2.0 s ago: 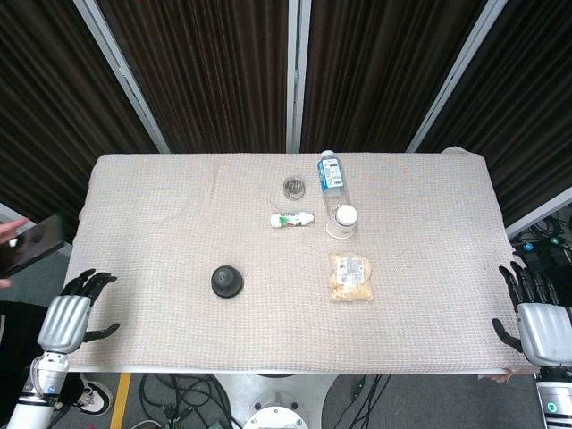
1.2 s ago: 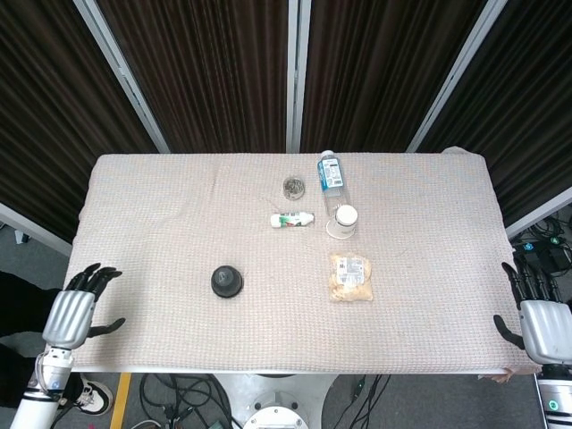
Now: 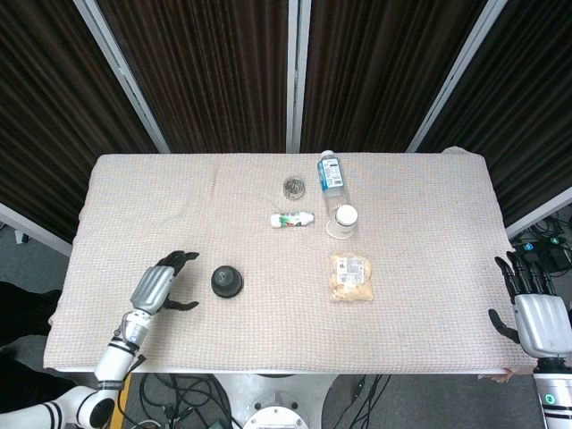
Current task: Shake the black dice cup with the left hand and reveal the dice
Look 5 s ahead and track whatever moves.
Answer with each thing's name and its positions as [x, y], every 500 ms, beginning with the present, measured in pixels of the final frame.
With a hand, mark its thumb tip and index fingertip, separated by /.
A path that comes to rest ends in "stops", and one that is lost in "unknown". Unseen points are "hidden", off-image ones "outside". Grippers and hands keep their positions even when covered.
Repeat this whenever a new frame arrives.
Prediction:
black dice cup cover: [226, 281] [226, 281] [226, 281] [226, 281] [226, 281] [226, 280] [227, 276] [224, 258] [221, 234] [229, 214] [213, 205]
black dice cup base: [227, 282] [227, 282] [227, 282] [227, 282] [227, 282] [227, 282] [228, 279] [226, 260] [222, 235] [231, 214] [214, 206]
left robot hand: [198, 303]/[198, 255] [221, 307]/[224, 259] [228, 305]/[233, 257] [233, 303]/[239, 256] [232, 301]/[239, 256] [232, 301]/[236, 259] [232, 296]/[236, 263] [228, 279]/[236, 244] [226, 255]/[232, 218] [237, 235]/[240, 197] [223, 226]/[222, 186]
right robot hand: [491, 310]/[496, 257] [496, 310]/[502, 258] [498, 310]/[504, 258] stops

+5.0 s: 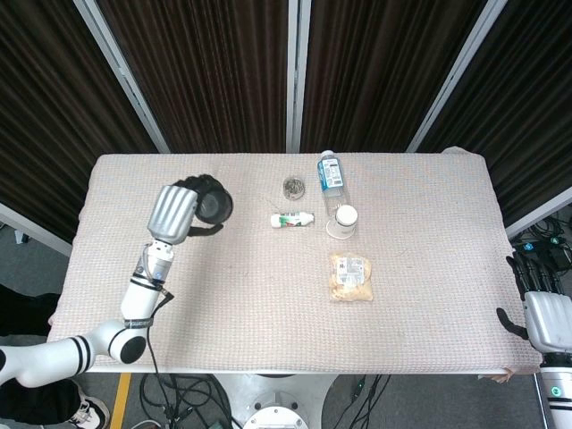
black dice cup cover: [213, 205] [235, 261] [208, 196] [218, 236] [231, 248] [256, 271] [230, 248] [246, 271] [238, 258] [258, 281] [176, 208]
black dice cup base: [214, 206] [236, 264] [210, 198] [220, 239] [232, 251] [257, 273] [232, 251] [247, 273] [239, 260] [259, 282] [177, 211]
left robot hand: [223, 226]/[222, 186] [235, 282]/[247, 245] [221, 216]/[212, 174] [221, 256]/[230, 220] [233, 271]/[243, 232] [255, 293]/[271, 255] [232, 269]/[243, 232] [245, 293]/[261, 254] [240, 279]/[250, 241] [259, 303]/[272, 262] [182, 228]/[181, 193]

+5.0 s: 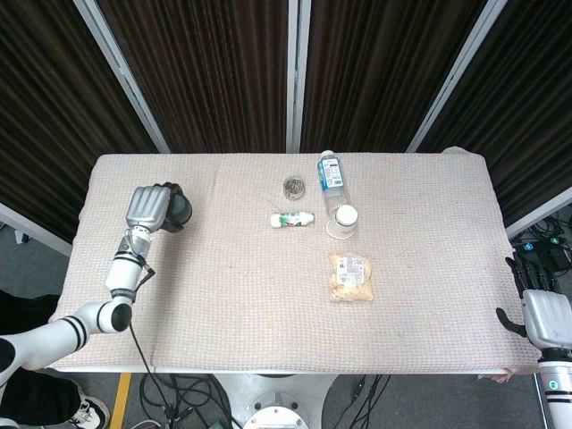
black dice cup cover: [176, 208] [264, 298] [210, 239] [206, 248] [228, 275] [227, 271] [228, 273] [227, 273] [226, 270] [208, 250] [199, 244]
black dice cup base: [177, 211] [265, 300] [212, 241] [207, 251] [228, 278] stops
left robot hand: [182, 228]/[181, 193] [263, 323]/[280, 281] [214, 260]/[221, 221] [211, 268]/[215, 232] [231, 296]/[238, 260] [231, 292]/[237, 253] [231, 293]/[241, 243] [228, 292]/[241, 242] [226, 288]/[241, 238] [209, 267]/[221, 217] [199, 261]/[208, 211]

